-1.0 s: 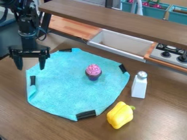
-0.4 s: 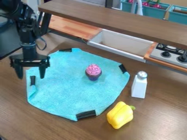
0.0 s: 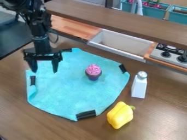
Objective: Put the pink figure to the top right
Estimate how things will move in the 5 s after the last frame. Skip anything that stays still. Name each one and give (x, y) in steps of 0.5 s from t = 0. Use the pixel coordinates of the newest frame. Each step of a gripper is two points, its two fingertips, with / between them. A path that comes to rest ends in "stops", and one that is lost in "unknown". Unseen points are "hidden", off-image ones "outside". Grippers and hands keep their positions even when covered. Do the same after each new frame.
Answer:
pink frosted cupcake: (93, 72) (93, 72) (93, 72) (93, 72) (93, 72) (93, 72) (93, 73) (92, 76) (89, 91) (87, 114) (84, 129)
black robot gripper: (35, 72)/(55, 72) (48, 69)/(67, 70) (60, 67)/(79, 68) (73, 64)/(91, 66) (79, 66)/(97, 68) (84, 69)/(100, 71) (85, 70)/(101, 73) (84, 74)/(100, 76) (81, 87)/(98, 92) (79, 108)/(96, 118) (76, 123)/(93, 135)

